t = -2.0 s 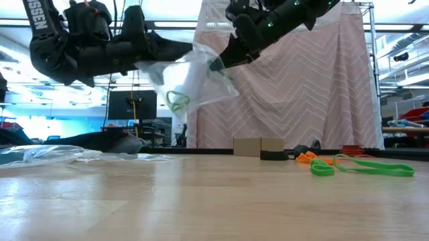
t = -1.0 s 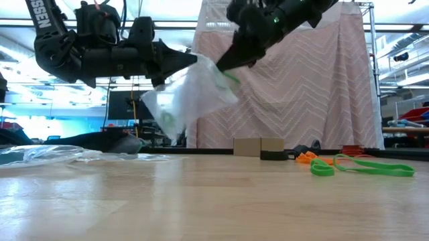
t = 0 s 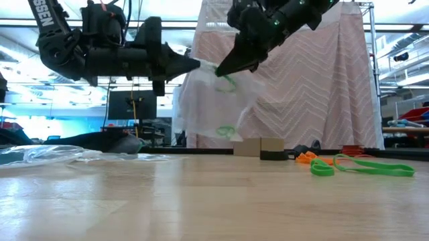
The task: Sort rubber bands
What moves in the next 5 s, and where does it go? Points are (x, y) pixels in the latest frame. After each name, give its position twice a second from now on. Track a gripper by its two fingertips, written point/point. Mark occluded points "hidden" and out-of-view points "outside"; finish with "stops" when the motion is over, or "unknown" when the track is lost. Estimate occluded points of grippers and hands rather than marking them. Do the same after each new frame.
clear zip bag: (216, 101) (213, 110) (209, 114) (203, 99) (205, 96) (206, 95) (206, 94) (204, 94) (203, 94) (209, 94) (210, 93)
green rubber band: (226, 132) (221, 141) (216, 145) (212, 129) (216, 125) (217, 124) (217, 124) (215, 123) (210, 124) (215, 124) (214, 124)
green rubber band: (225, 79) (230, 70) (231, 61) (219, 47) (212, 30) (211, 33) (214, 44) (220, 64) (222, 72) (222, 72) (216, 97)
robot's left gripper: (200, 64)/(200, 64) (199, 73)/(199, 73) (198, 82)/(198, 82) (180, 65)/(180, 65) (182, 58)/(182, 58) stops
robot's right gripper: (216, 73)/(216, 73) (222, 49)/(222, 49) (226, 59)/(226, 59) (210, 28)/(210, 28) (207, 19)/(207, 19) (204, 23)/(204, 23) (208, 39)/(208, 39) (213, 55)/(213, 55) (215, 64)/(216, 65) (215, 59)/(217, 62) (230, 63)/(231, 67)

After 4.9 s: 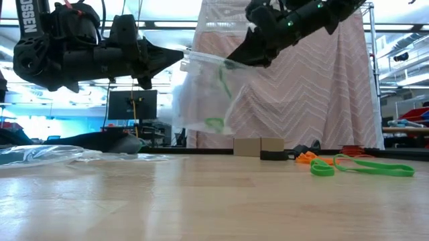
green rubber band: (225, 82) (209, 116) (210, 119) (210, 119) (211, 119) (211, 118) (211, 119) (211, 119) (211, 119) (212, 118) (214, 114)
green rubber band: (374, 167) (374, 167) (374, 167) (373, 167) (372, 167) (370, 167) (370, 167) (370, 167) (369, 168) (343, 138) (253, 33)
robot's right gripper: (225, 64)/(227, 67) (248, 31)/(247, 37) (315, 105)/(315, 114) (343, 147)/(343, 152) (345, 163)/(345, 168) (339, 145)/(338, 151) (340, 148)/(338, 154) (340, 145)/(338, 152) (335, 167)/(333, 170) (322, 150)/(322, 150) (242, 20)/(242, 20)

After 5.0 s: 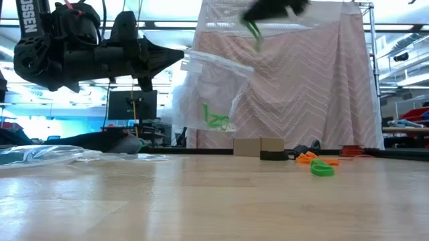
clear zip bag: (208, 92) (213, 86) (214, 84) (215, 83) (216, 82) (215, 82) (215, 82) (215, 82) (215, 82) (215, 78) (214, 76)
green rubber band: (219, 123) (222, 117) (224, 115) (226, 114) (227, 113) (227, 114) (227, 114) (227, 114) (227, 113) (228, 110) (225, 106)
green rubber band: (214, 114) (217, 109) (219, 108) (221, 107) (222, 106) (221, 107) (221, 107) (221, 107) (221, 106) (222, 103) (220, 100)
green rubber band: (253, 33) (225, 17) (218, 18) (216, 23) (215, 27) (219, 27) (220, 34) (219, 30) (220, 34) (223, 39) (222, 43)
robot's left gripper: (183, 54)/(183, 54) (183, 49)/(183, 49) (188, 40)/(188, 40) (189, 44)/(189, 44) (189, 46)/(189, 46) (189, 46)/(189, 45) (189, 45)/(189, 45) (189, 45)/(189, 45) (189, 45)/(189, 45) (188, 42)/(188, 42) (191, 39)/(191, 38)
robot's right gripper: (242, 20)/(242, 20) outside (206, 24)/(206, 24) (207, 13)/(207, 13) (207, 8)/(207, 8) (211, 16)/(211, 16) (213, 25)/(213, 25) (212, 19)/(212, 19) (213, 25)/(213, 25) (216, 29)/(216, 29) (217, 32)/(217, 32)

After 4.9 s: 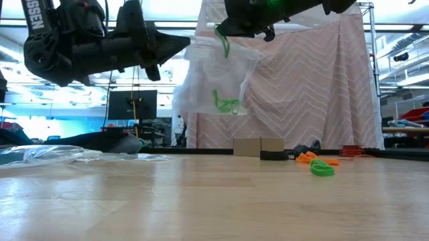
clear zip bag: (216, 76) (209, 75) (203, 76) (206, 82) (211, 85) (214, 85) (213, 84) (209, 80) (209, 73) (211, 74) (217, 93)
green rubber band: (229, 106) (209, 106) (197, 108) (202, 116) (214, 119) (214, 119) (216, 118) (214, 112) (213, 99) (214, 98) (222, 124)
green rubber band: (223, 100) (205, 98) (193, 100) (198, 108) (208, 112) (210, 112) (210, 111) (208, 106) (207, 95) (207, 95) (218, 120)
green rubber band: (223, 42) (222, 47) (221, 54) (219, 56) (224, 56) (237, 62) (236, 56) (229, 45) (232, 39) (233, 41) (225, 117)
robot's left gripper: (189, 41)/(189, 40) (191, 37)/(191, 37) (192, 39)/(192, 38) (193, 43)/(193, 43) (193, 48)/(193, 48) (199, 42)/(199, 42) (200, 47)/(200, 47) (199, 47)/(199, 47) (199, 49)/(199, 49) (200, 60)/(200, 60) (201, 65)/(201, 64)
robot's right gripper: (216, 32)/(216, 32) (217, 43)/(217, 43) (214, 49)/(215, 51) (214, 50)/(218, 53) (215, 48)/(220, 52) (223, 65)/(228, 68) (218, 56)/(223, 59) (217, 46)/(222, 49) (219, 40)/(222, 42) (225, 40)/(229, 43) (228, 47)/(229, 48)

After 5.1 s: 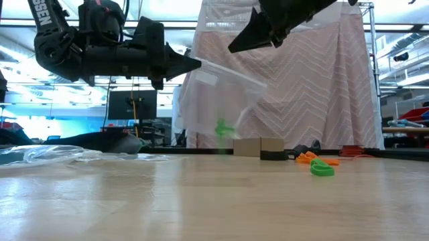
clear zip bag: (219, 98) (217, 105) (218, 105) (213, 103) (200, 101) (205, 104) (210, 108) (214, 115) (214, 116) (214, 106) (215, 97)
green rubber band: (225, 131) (224, 138) (224, 138) (213, 134) (186, 125) (200, 134) (213, 142) (222, 150) (221, 151) (223, 140) (228, 130)
green rubber band: (222, 127) (221, 134) (221, 133) (210, 131) (185, 120) (199, 129) (214, 138) (219, 147) (219, 147) (220, 136) (224, 125)
green rubber band: (222, 142) (222, 161) stops
robot's left gripper: (201, 64)/(201, 64) (200, 67)/(200, 67) (200, 66)/(200, 66) (201, 62)/(201, 62) (201, 59)/(201, 59) (201, 59)/(201, 58) (201, 61)/(201, 61) (200, 75)/(200, 75) (200, 81)/(200, 81) (201, 69)/(201, 69) (186, 55)/(186, 55)
robot's right gripper: (230, 49)/(230, 49) (241, 64)/(242, 64) (240, 68)/(240, 68) (236, 76)/(236, 76) (227, 77)/(227, 77) (225, 76)/(225, 76) (225, 77)/(225, 77) (226, 76)/(226, 76) (230, 83)/(230, 83) (229, 95)/(229, 95) (232, 35)/(232, 35)

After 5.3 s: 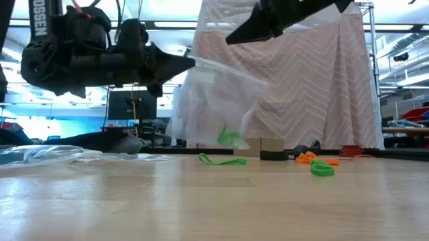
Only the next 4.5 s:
clear zip bag: (217, 104) (215, 114) (215, 114) (215, 114) (215, 113) (215, 112) (210, 110) (200, 108) (216, 110) (226, 115)
green rubber band: (229, 139) (226, 151) (226, 151) (224, 151) (218, 149) (212, 147) (204, 145) (195, 142) (225, 143) (237, 147)
green rubber band: (226, 134) (222, 145) (221, 145) (220, 145) (214, 142) (208, 138) (201, 137) (193, 137) (222, 139) (230, 140)
robot's left gripper: (194, 62)/(194, 62) (195, 73)/(195, 73) (195, 72)/(195, 72) (195, 73)/(195, 73) (195, 73)/(195, 73) (203, 59)/(203, 59) (209, 65)/(209, 65) (209, 68)/(209, 68) (209, 75)/(209, 75) (208, 81)/(208, 81)
robot's right gripper: (226, 40)/(226, 40) (233, 59)/(233, 59) (225, 89)/(225, 89) (225, 70)/(225, 70) (224, 80)/(224, 80) (229, 91)/(229, 91) (224, 105)/(224, 106) (214, 91)/(215, 97) (221, 80)/(222, 89) (244, 49)/(243, 61)

